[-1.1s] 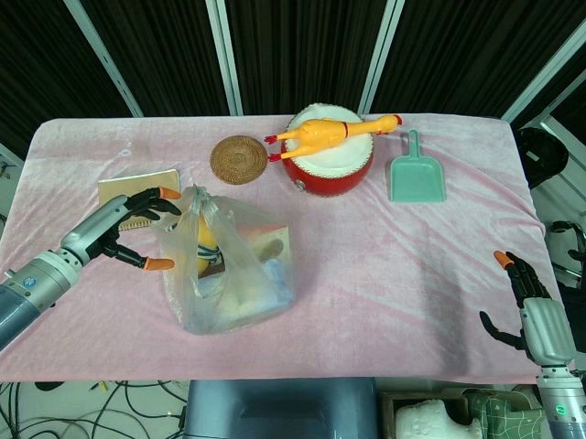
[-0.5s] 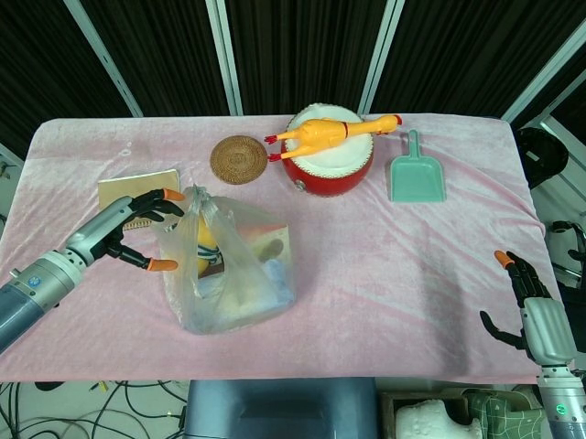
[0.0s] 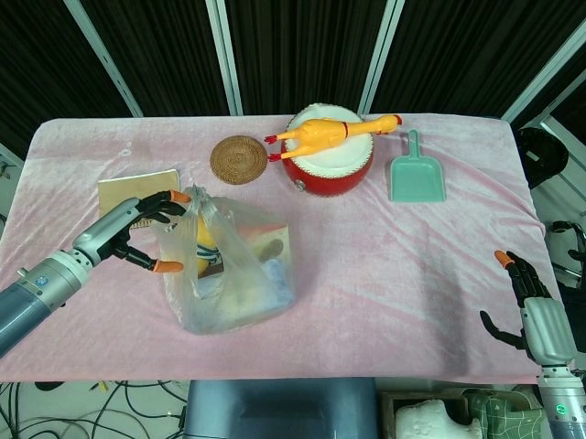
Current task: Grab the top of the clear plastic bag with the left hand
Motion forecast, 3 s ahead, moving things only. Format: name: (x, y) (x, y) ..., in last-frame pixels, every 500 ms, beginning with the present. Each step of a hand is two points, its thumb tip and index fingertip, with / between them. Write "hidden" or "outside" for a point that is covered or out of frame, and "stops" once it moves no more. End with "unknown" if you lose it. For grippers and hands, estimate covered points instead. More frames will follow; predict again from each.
clear plastic bag with groceries: (229, 265) (230, 265) (230, 263) (234, 263) (245, 259) (281, 241) (273, 237)
left robot hand: (182, 267)/(190, 199) (209, 272)/(218, 205) (236, 274)/(248, 209) (265, 269)/(276, 202) (291, 265)/(299, 194) (293, 251)/(298, 177) (284, 235)/(284, 173)

